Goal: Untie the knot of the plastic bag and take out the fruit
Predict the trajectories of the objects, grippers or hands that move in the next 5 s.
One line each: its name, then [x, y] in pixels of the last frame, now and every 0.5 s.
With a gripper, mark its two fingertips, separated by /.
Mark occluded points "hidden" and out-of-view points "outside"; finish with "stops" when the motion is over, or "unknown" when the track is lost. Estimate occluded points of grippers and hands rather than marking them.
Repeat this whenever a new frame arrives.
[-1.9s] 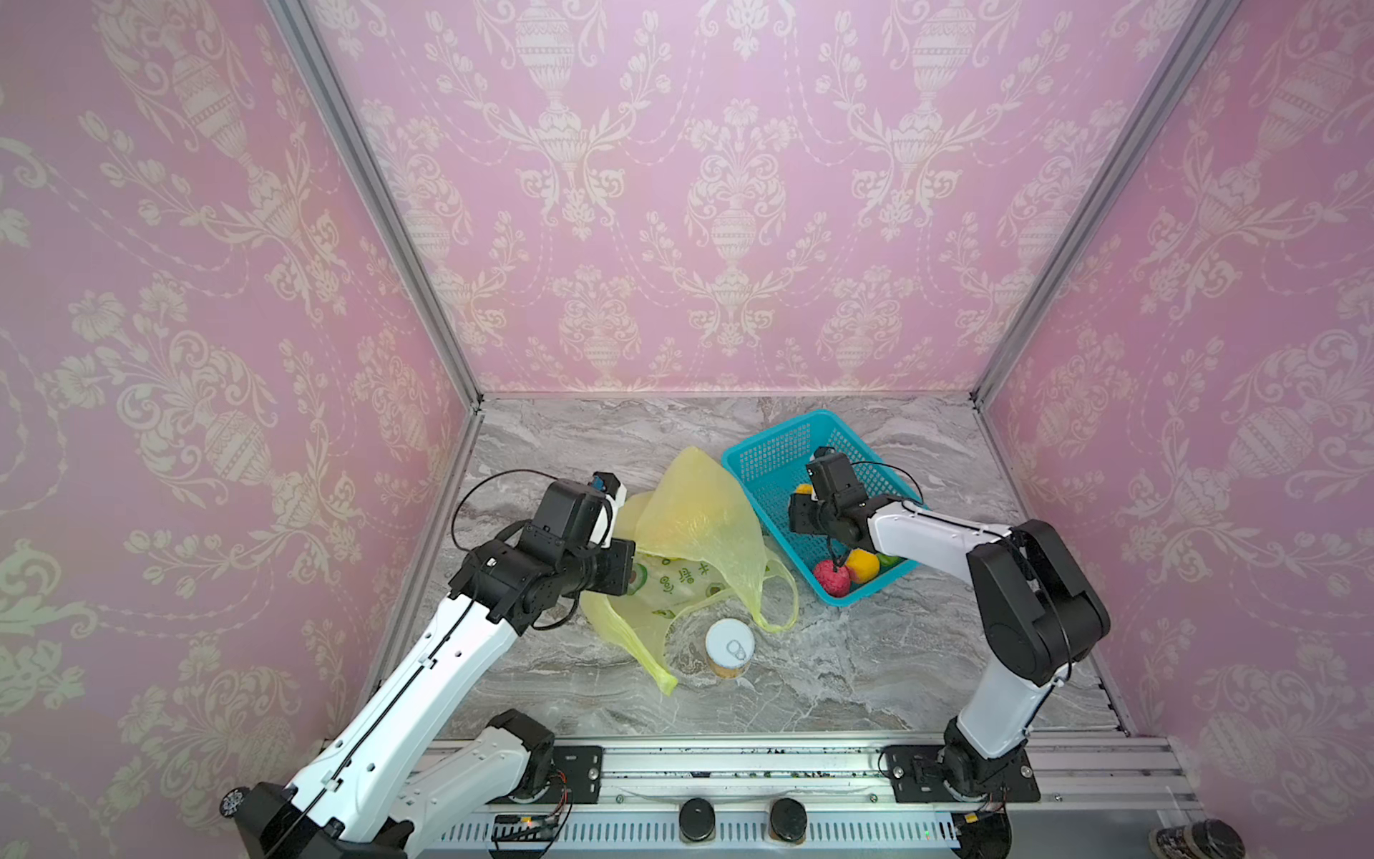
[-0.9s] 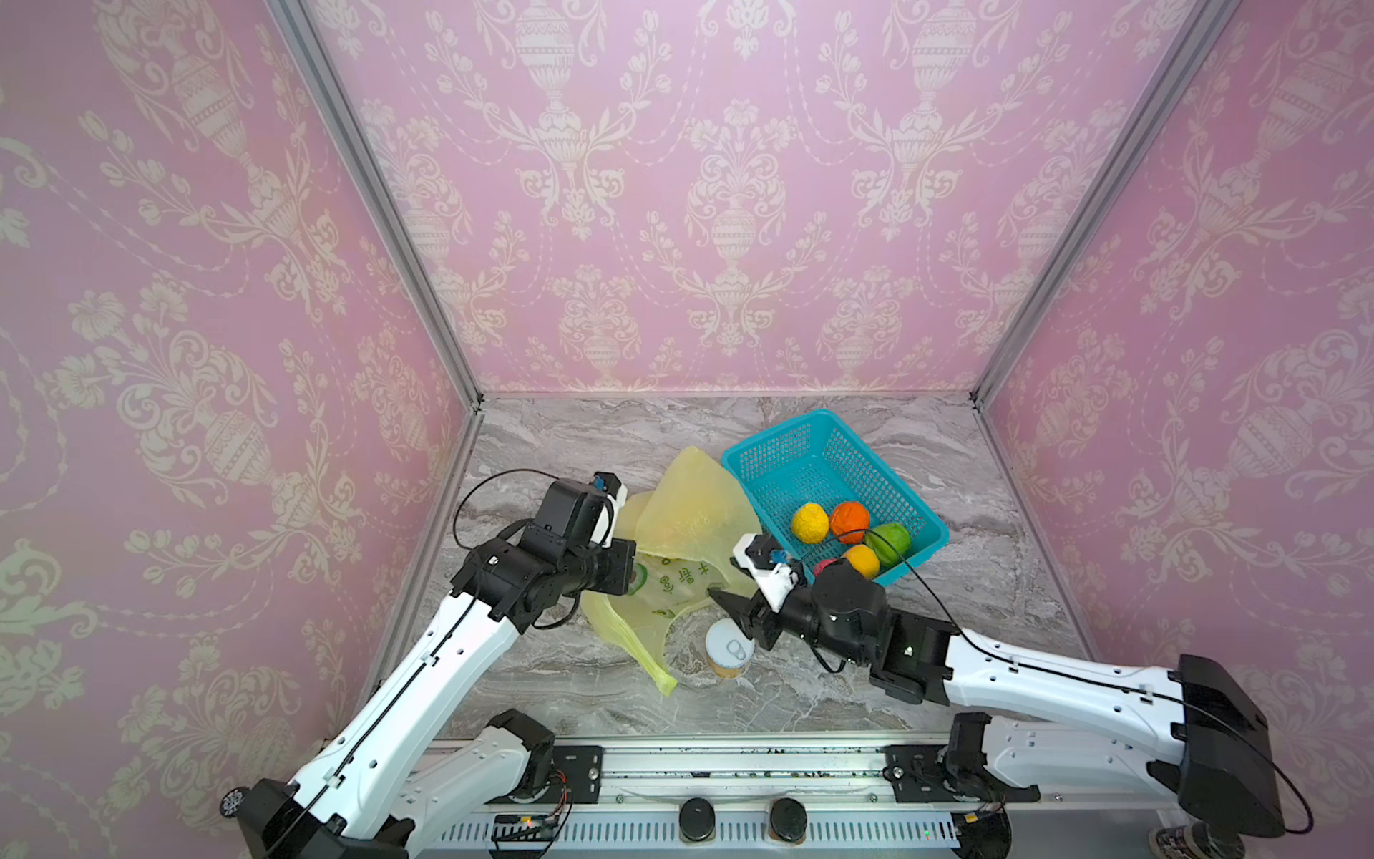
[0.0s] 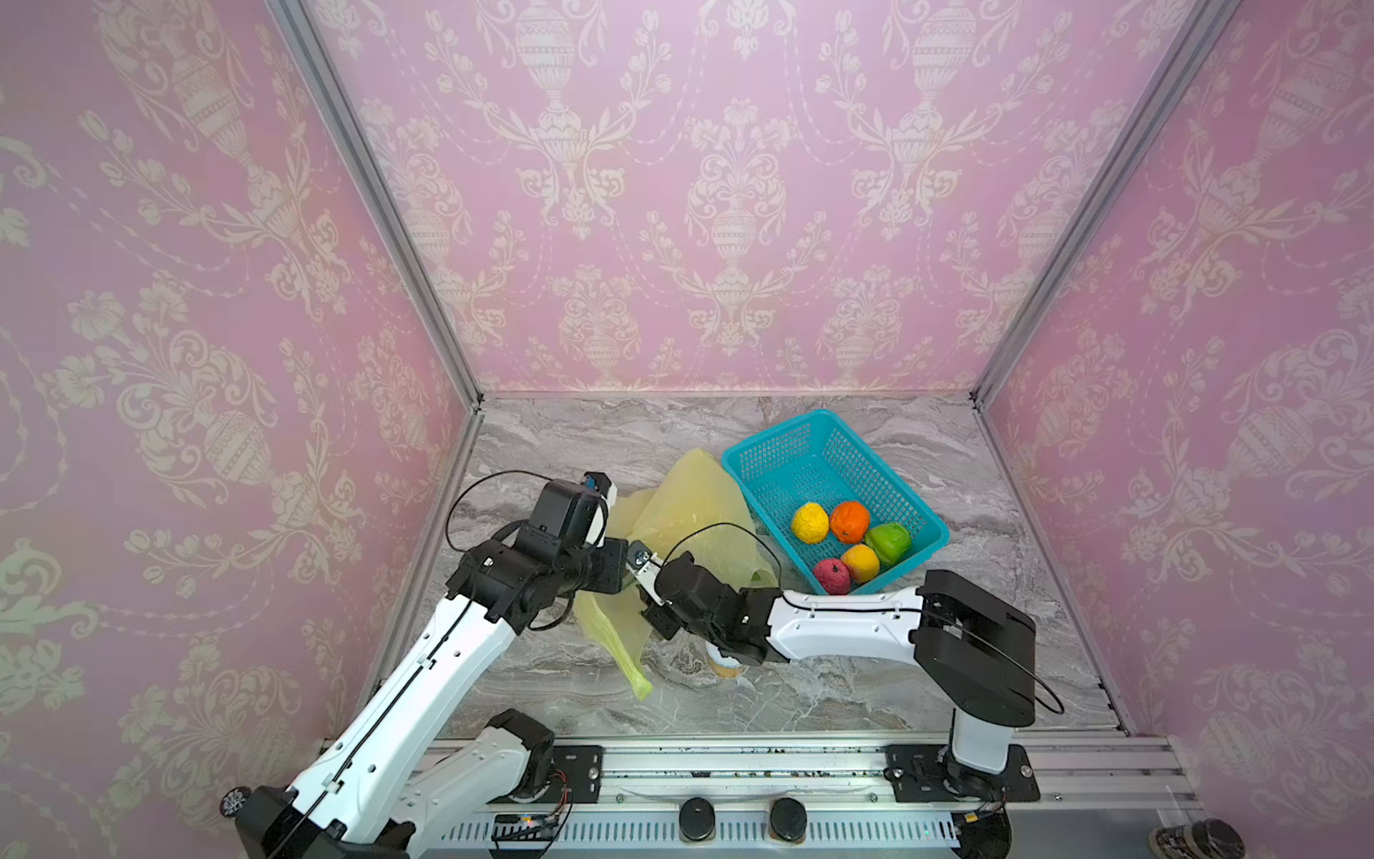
long orange-yellow fruit: hidden hidden hidden hidden hidden [668, 556] [674, 577] [790, 517] [854, 497] [846, 508] [826, 522]
robot's right gripper: [639, 586]/[648, 575] [651, 571]/[675, 547] [662, 604]/[677, 579] [633, 557]/[657, 529] [656, 544]/[669, 531] [674, 570]/[686, 556] [671, 604]/[681, 585] [782, 539]/[798, 527] [862, 506]/[880, 510] [825, 511]/[842, 514] [808, 517]/[847, 523]

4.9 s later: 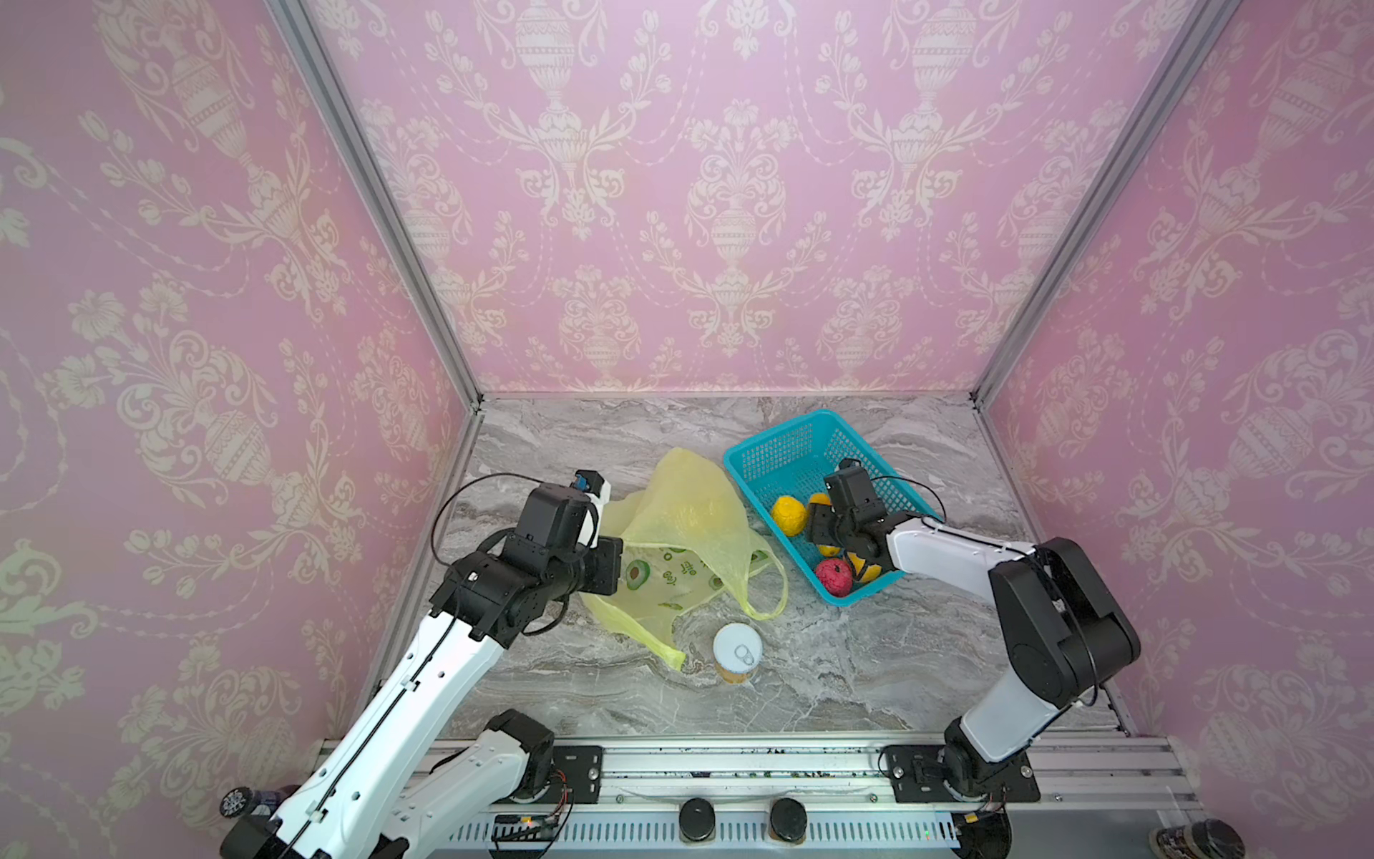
oblong yellow mango: hidden hidden hidden hidden hidden hidden hidden hidden hidden [660, 574] [714, 562]
robot's right gripper: [810, 519]/[846, 524] [805, 513]/[845, 509] [723, 609]/[741, 577] [673, 613]/[682, 593] [660, 565]/[672, 550] [670, 593]/[684, 571] [657, 537]/[683, 509] [672, 526]/[693, 508] [687, 552]/[698, 541] [661, 598]/[670, 583] [708, 596]/[717, 579]

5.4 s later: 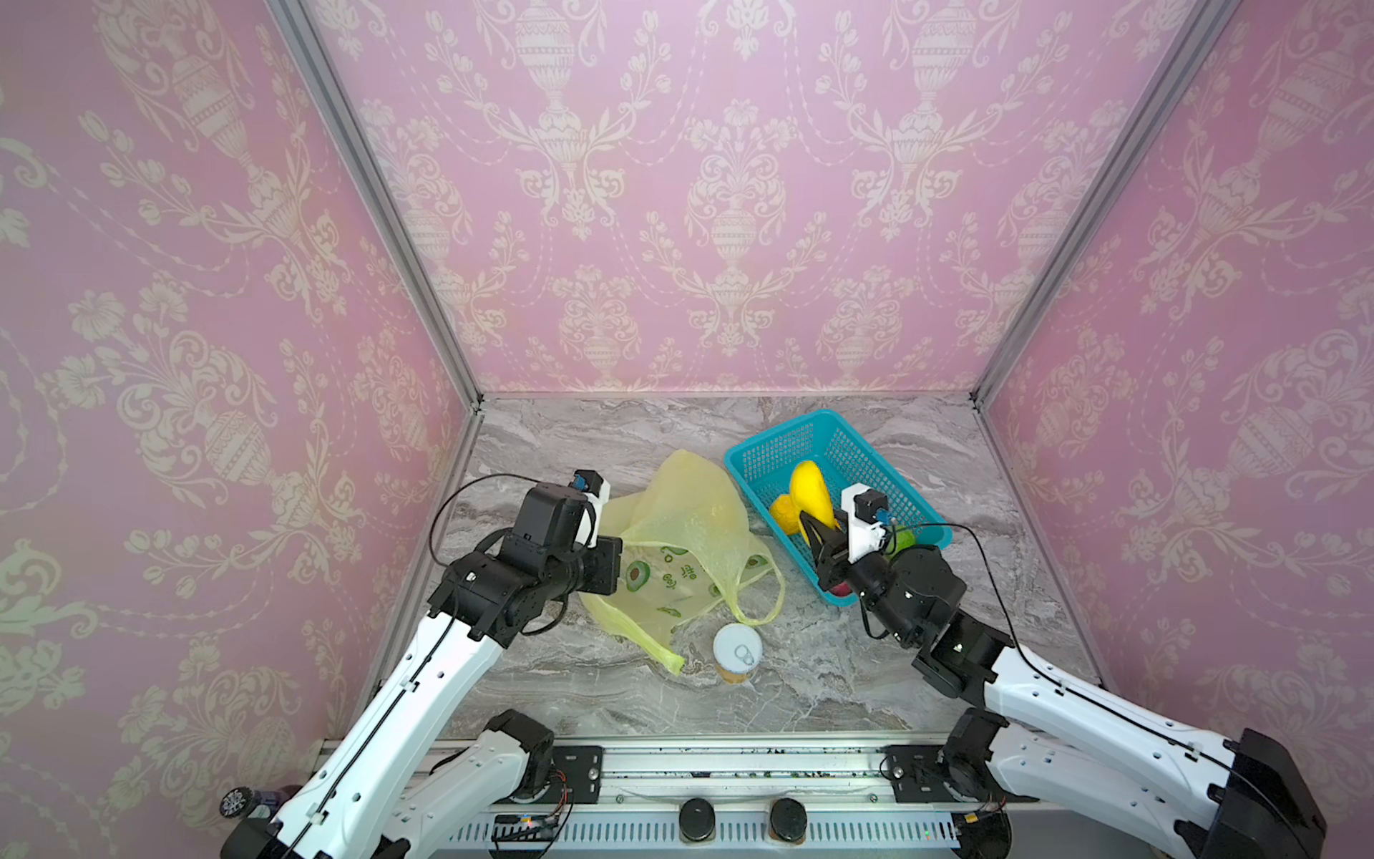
robot's right gripper: [801, 514]/[816, 508] [827, 509]/[841, 510] [814, 501]/[828, 502] [807, 516]/[854, 520] [789, 521]/[825, 510] [693, 627]/[706, 596] [654, 607]/[661, 591] [661, 576]/[669, 565] [679, 553]/[689, 543] [665, 567]/[681, 547] [666, 553]/[690, 528]

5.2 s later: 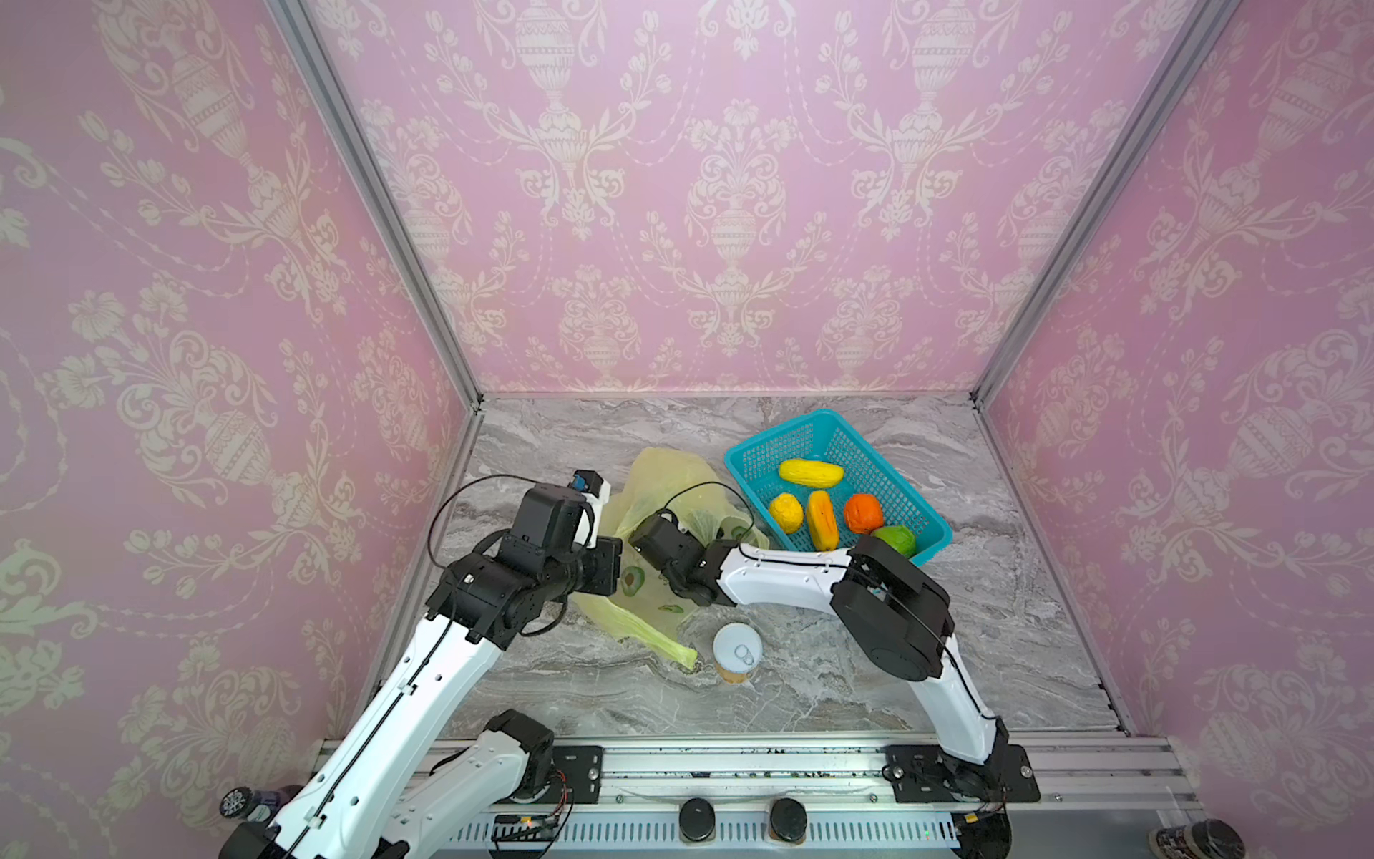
yellow plastic bag: [666, 550] [660, 551] [661, 558] [653, 554] [658, 556] [667, 538] [671, 542] [649, 537] [643, 513] [644, 484] [643, 470]
slender yellow fruit: hidden hidden hidden hidden hidden hidden [640, 556] [677, 553] hidden hidden hidden
robot's left gripper: [615, 554]/[617, 554] [621, 555]/[622, 556] [620, 555]/[621, 555] [619, 550]/[620, 550] [621, 551]/[623, 551] [621, 551]/[623, 551] [614, 551]/[616, 551] [580, 534]/[582, 533] [603, 517]/[604, 516] [617, 483]/[618, 482] [617, 478]/[626, 472]
robot's right gripper: [670, 535]/[698, 510] [674, 527]/[698, 507] [630, 594]/[648, 568] [631, 547]/[667, 518] [657, 528]/[700, 511] [675, 521]/[692, 516] [649, 555]/[662, 546] [667, 578]/[680, 565] [791, 506]/[806, 502] [814, 498]/[828, 499] [818, 497]/[853, 500]

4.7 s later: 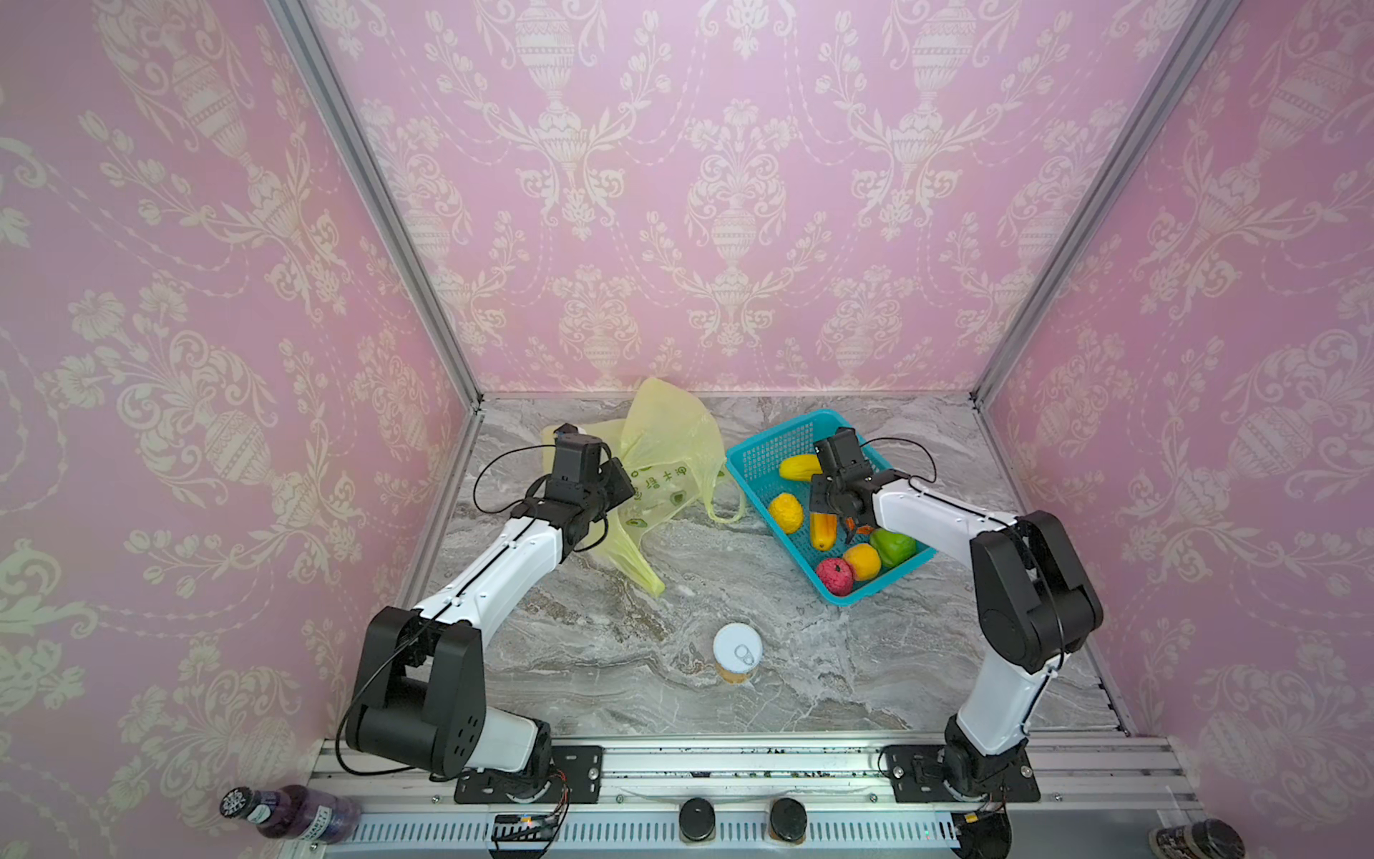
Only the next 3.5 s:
teal plastic basket: [837, 505] [842, 506] [846, 507] [846, 507] [822, 509] [801, 509] stops
yellow lemon: [786, 511] [790, 511] [794, 511] [794, 511] [771, 507] [756, 505] stops
round orange: [861, 518] [869, 518] [876, 518] [876, 518] [850, 533] [833, 539] stops
green fruit: [893, 545] [898, 549] [902, 552] [902, 552] [863, 567] [835, 571] stops
red apple: [835, 576] [837, 577] [839, 578] [839, 578] [788, 573] [758, 569] stops
round golden fruit: [863, 563] [866, 565] [869, 567] [869, 567] [824, 571] [794, 571] stops
long orange-yellow fruit: [822, 520] [826, 522] [829, 524] [829, 524] [805, 526] [790, 526] stops
slender yellow fruit: hidden hidden [844, 494] [844, 494] [833, 500] [822, 503] stops
robot's left gripper: [619, 479]/[620, 478] [601, 482]/[644, 459] [519, 460]/[578, 434] [450, 567]/[507, 537] [505, 524]/[558, 513] [510, 521]/[564, 511] stops
robot's right gripper: [824, 492]/[838, 494] [821, 487]/[869, 493] [914, 452]/[968, 478] [967, 531]/[1007, 569] [927, 514]/[972, 536] [887, 505]/[939, 513] stops

